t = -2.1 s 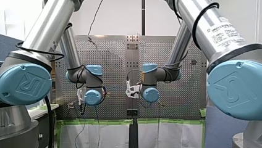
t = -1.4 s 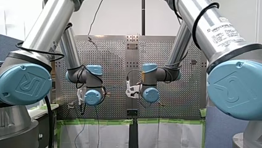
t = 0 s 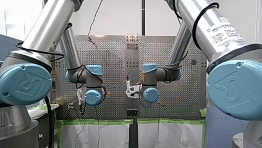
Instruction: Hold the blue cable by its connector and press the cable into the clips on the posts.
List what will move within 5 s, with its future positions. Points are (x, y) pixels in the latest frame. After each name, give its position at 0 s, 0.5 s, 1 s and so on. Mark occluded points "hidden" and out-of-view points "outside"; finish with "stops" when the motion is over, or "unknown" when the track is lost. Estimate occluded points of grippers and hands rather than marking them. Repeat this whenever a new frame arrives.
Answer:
blue cable: (97, 110) (97, 110) (97, 110) (97, 111) (98, 112) (98, 113) (98, 112) (99, 107) (100, 102) (99, 96) (96, 88)
robot's left gripper: (103, 90) (103, 90) (103, 90) (103, 90) (103, 90) (107, 95) (107, 96) (109, 85) (106, 79) (105, 70) (100, 59)
robot's right gripper: (140, 88) (140, 88) (140, 88) (138, 93) (138, 98) (138, 98) (138, 98) (134, 92) (137, 81) (135, 62) (136, 46)

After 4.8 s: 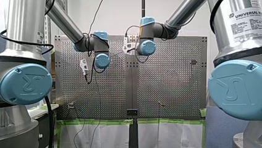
blue cable: (99, 90) (93, 86) (84, 85) (84, 83) (88, 83) (79, 81) (72, 80) (74, 81) (77, 82) (72, 82) (67, 81)
robot's left gripper: (101, 62) (95, 58) (87, 51) (87, 47) (86, 42) (83, 40) (78, 39) (82, 41) (82, 41) (81, 41) (80, 40)
robot's right gripper: (135, 51) (133, 51) (129, 48) (127, 43) (125, 43) (122, 42) (120, 41) (120, 41) (121, 44) (123, 42) (128, 42)

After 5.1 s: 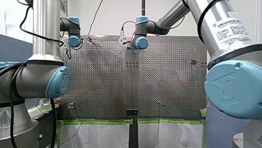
blue cable: (66, 81) (68, 81) (75, 81) (70, 81) (73, 81) (75, 81) (77, 81) (80, 82) (84, 82) (87, 81) (84, 81)
robot's left gripper: (80, 39) (79, 42) (81, 41) (83, 41) (82, 43) (84, 44) (82, 44) (84, 41) (85, 44) (85, 41) (85, 40)

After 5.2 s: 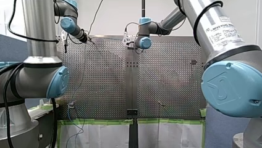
robot's left gripper: (86, 39) (87, 39) (88, 38) (92, 36) (95, 35) (95, 37) (96, 37) (98, 40) (100, 39) stops

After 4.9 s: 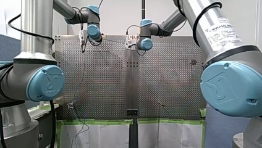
blue cable: (82, 81) (83, 81) (82, 81) (81, 81) (83, 81) (82, 81) (79, 80) (77, 79) (76, 73) (76, 68) (81, 65)
robot's left gripper: (100, 39) (100, 38) (101, 39) (102, 41) (101, 39) (102, 39) (103, 40) (104, 42) (107, 50) (111, 57) (113, 61)
robot's right gripper: (133, 45) (133, 46) (133, 46) (133, 46) (133, 46) (133, 46) (133, 46) (134, 49) (138, 58) (141, 66) (144, 71)

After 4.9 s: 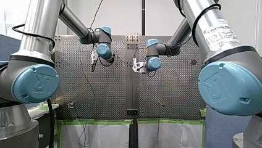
blue cable: (81, 65) (82, 62) (81, 58) (80, 56) (79, 53) (79, 50) (82, 46) (88, 42) (94, 43) (98, 46) (101, 48)
robot's left gripper: (112, 60) (116, 67) (121, 73) (126, 78) (129, 81) (131, 85) (133, 88) (138, 97) (142, 103) (148, 106) (146, 105)
robot's right gripper: (143, 70) (146, 76) (149, 79) (153, 84) (157, 89) (159, 98) (162, 100) (163, 102) (169, 103) (172, 109) (173, 114)

